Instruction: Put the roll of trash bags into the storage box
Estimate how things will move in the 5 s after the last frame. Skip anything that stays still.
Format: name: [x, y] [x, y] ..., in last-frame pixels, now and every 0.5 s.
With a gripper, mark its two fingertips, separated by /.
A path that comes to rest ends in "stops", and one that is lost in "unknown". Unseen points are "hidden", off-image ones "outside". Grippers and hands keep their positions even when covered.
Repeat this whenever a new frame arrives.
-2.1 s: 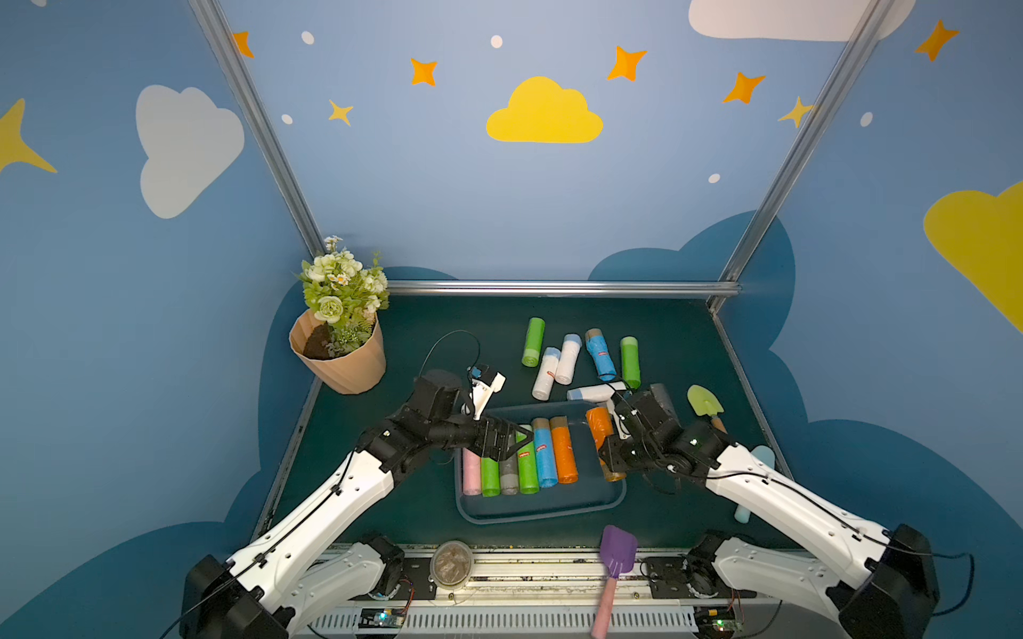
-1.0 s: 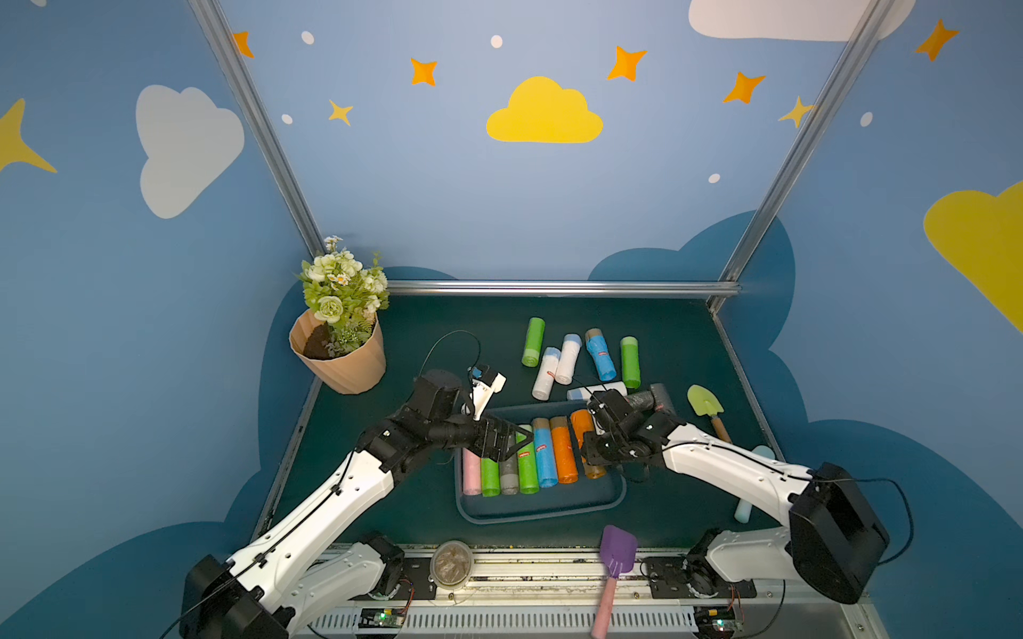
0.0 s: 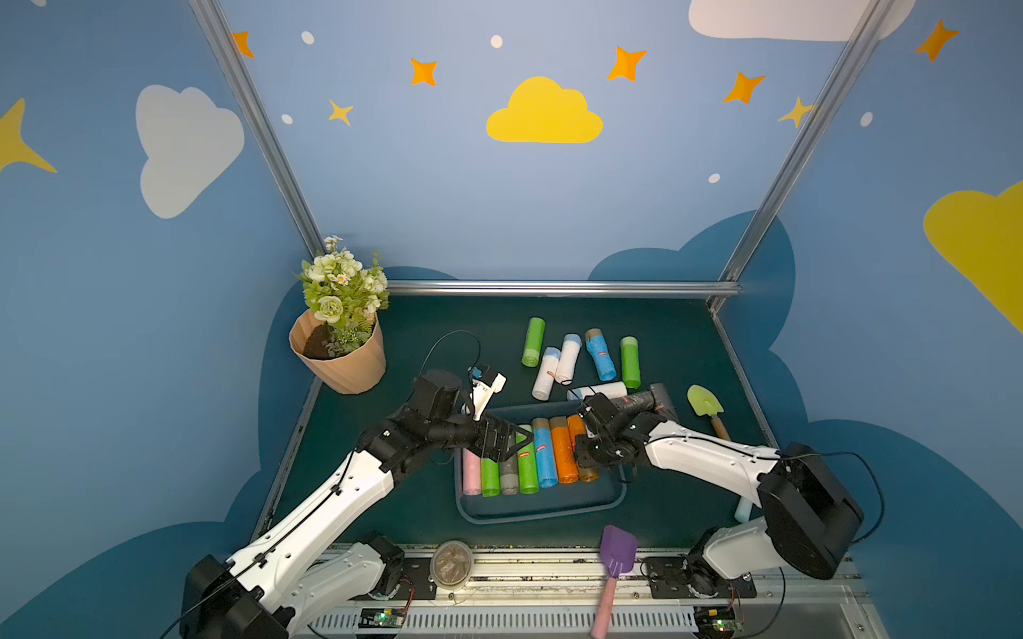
robot's left gripper: [505, 420]/[532, 439] [505, 420]/[532, 439] [505, 420]/[532, 439] [501, 421]/[529, 439] [495, 415]/[527, 427] [503, 389]/[532, 392] [514, 366]/[537, 368] [519, 350]/[541, 352] stops
robot's right gripper: [576, 455]/[588, 454] [576, 456]/[590, 454] [576, 455]/[592, 454] [575, 453]/[592, 451] [575, 444]/[594, 441] [574, 433]/[594, 429] [559, 423]/[583, 418] stops

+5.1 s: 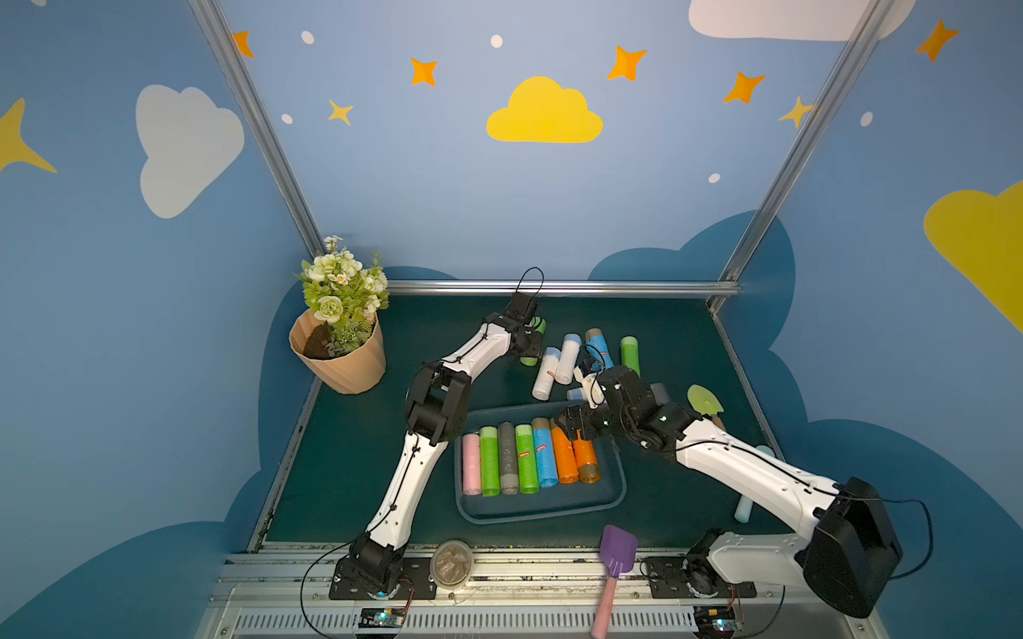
green trash bag roll: [532, 342] [531, 342] [523, 347] [511, 353] [496, 378] [484, 409] [475, 435] [472, 446] [473, 449] stops
robot's left gripper: [520, 345]/[539, 348] [523, 345]/[537, 347] [516, 351]/[529, 352] [506, 359]/[519, 358] [496, 381]/[511, 380] [474, 417]/[489, 416] [463, 447]/[479, 446] [459, 463]/[475, 461] [461, 466]/[477, 465] stops
robot's right gripper: [556, 418]/[584, 410] [558, 416]/[586, 409] [563, 418]/[592, 411] [566, 428]/[594, 422] [568, 441]/[595, 433] [557, 457]/[582, 446] [550, 466]/[576, 454] [548, 467]/[575, 455] [547, 468]/[573, 456] [542, 474]/[567, 461] [541, 477]/[566, 463]

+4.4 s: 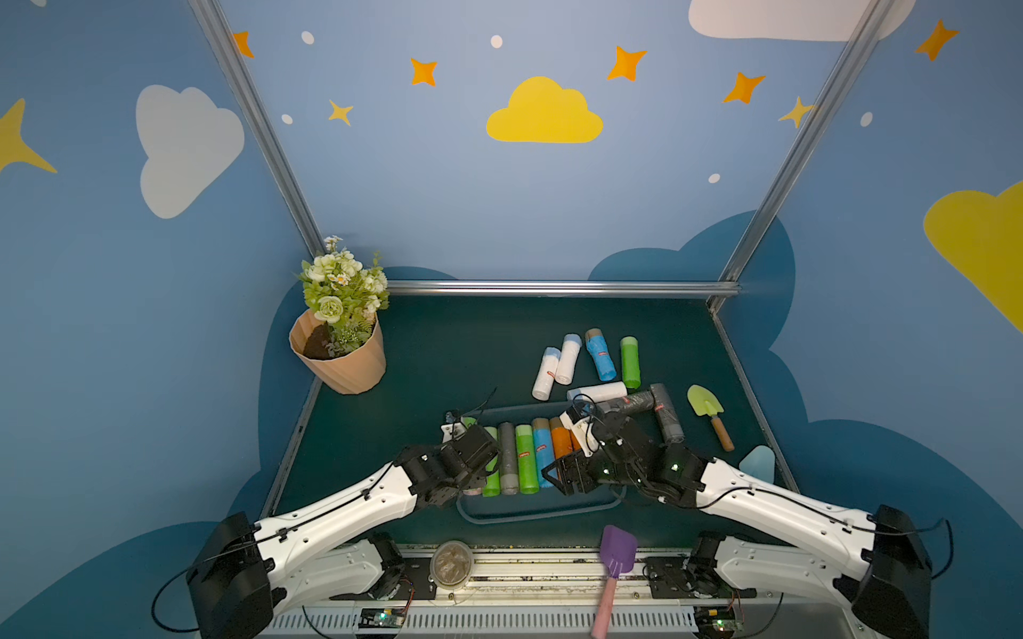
robot's left gripper: [462, 467]/[479, 466] [466, 469]/[483, 468] [466, 468]/[488, 466] [465, 467]/[490, 464] [464, 458]/[492, 459] [476, 434]/[516, 444] [473, 392]/[507, 397] stops
robot's right gripper: [543, 472]/[569, 459] [541, 477]/[566, 463] [542, 478]/[568, 463] [543, 477]/[568, 463] [548, 471]/[575, 459] [554, 447]/[583, 440] [553, 405]/[581, 404] [545, 372]/[568, 373] [537, 369]/[555, 370] stops

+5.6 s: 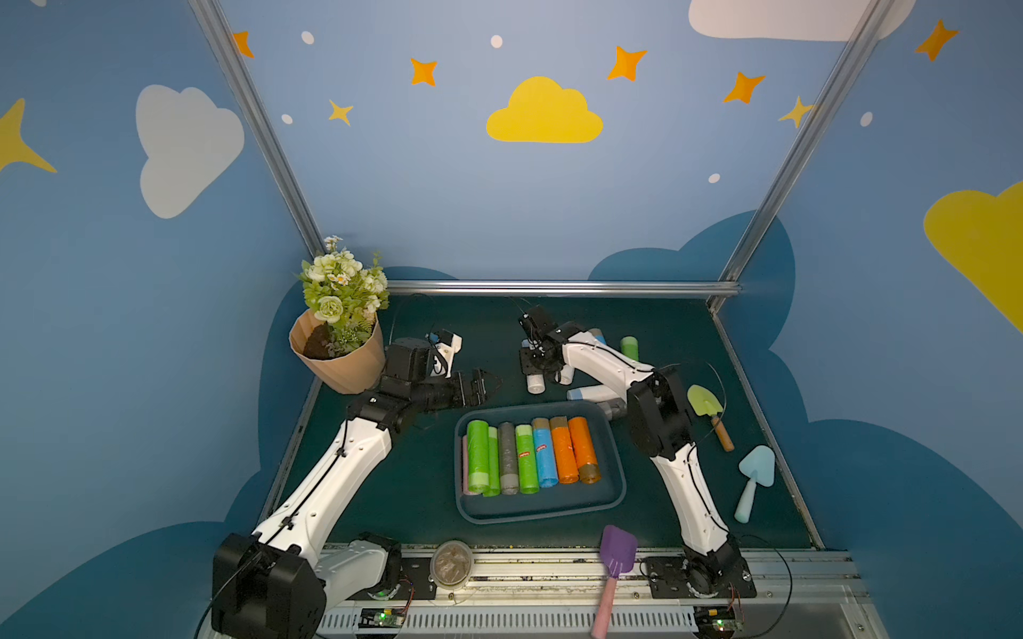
white trash bag roll with blue end: [532, 366] [524, 361] [516, 404] [508, 431] [501, 454] stops
robot's left gripper: [472, 384]/[502, 383] [462, 385]/[493, 385] [446, 435]/[480, 433] [440, 436]/[475, 434] [432, 433]/[468, 432] [432, 433]/[468, 433] [432, 434]/[469, 433] [434, 434]/[471, 434] [441, 435]/[476, 437] [450, 436]/[483, 441] [452, 438]/[484, 442]
robot's right gripper: [527, 367]/[536, 366] [517, 362]/[528, 360] [509, 430]/[520, 428] [499, 453]/[510, 452] [494, 455]/[505, 454] [486, 457]/[499, 457] [483, 455]/[504, 455] [485, 453]/[508, 452] [488, 452]/[512, 450] [495, 452]/[520, 448] [513, 435]/[540, 431]

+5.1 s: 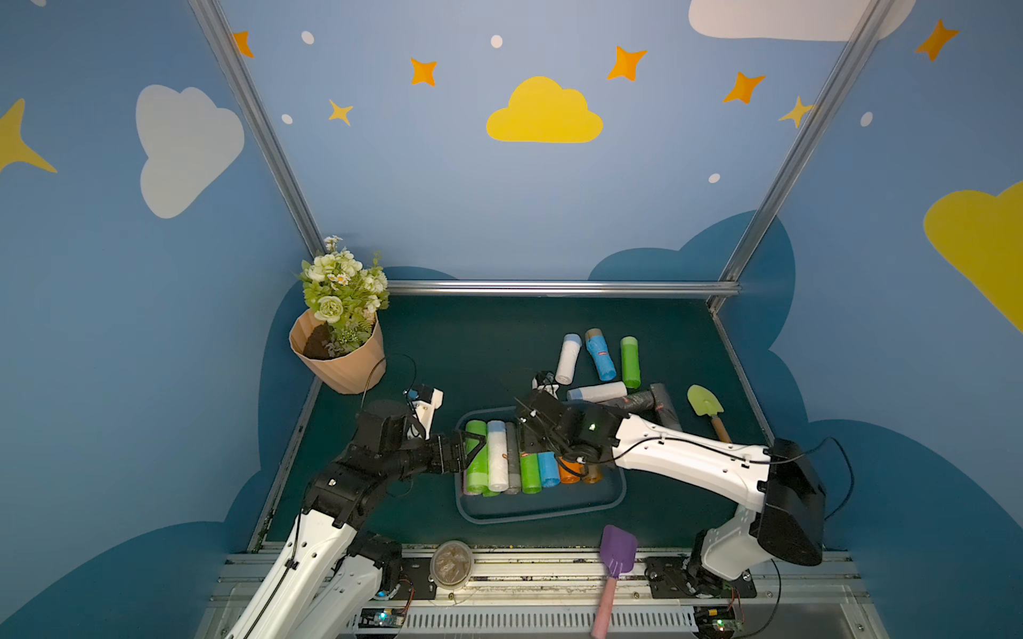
white trash bag roll with blue end: [567, 358] [567, 358] [567, 358] [567, 358] [567, 357] [564, 355] [560, 343] [561, 354] [573, 382] [576, 413] [567, 435]
robot's right gripper: [519, 428]/[546, 426] [560, 382]/[586, 384] [557, 367]/[581, 369] [551, 363]/[574, 365] [560, 359]/[575, 361] [559, 358]/[567, 358] [555, 347]/[562, 347] [556, 356]/[564, 355] [569, 385]/[577, 384] [573, 414]/[581, 413] [567, 443]/[575, 442]

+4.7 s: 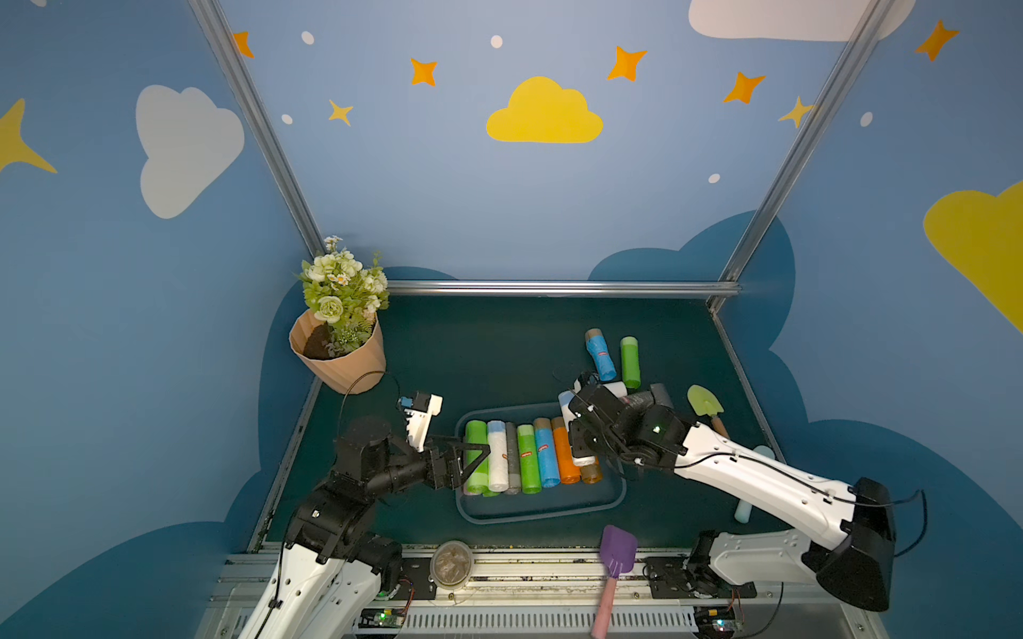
white trash bag roll with blue end: [577, 428] [558, 441] [539, 453] [524, 455] [522, 453] stops
robot's right gripper: [571, 432]/[579, 430] [560, 450]/[568, 448] [532, 457]/[541, 456] [517, 458]/[525, 457] [513, 457]/[522, 456] [507, 453]/[516, 453] [505, 452]/[516, 451] [504, 452]/[517, 451] [504, 452]/[520, 451] [504, 452]/[523, 450] [505, 448]/[527, 445]

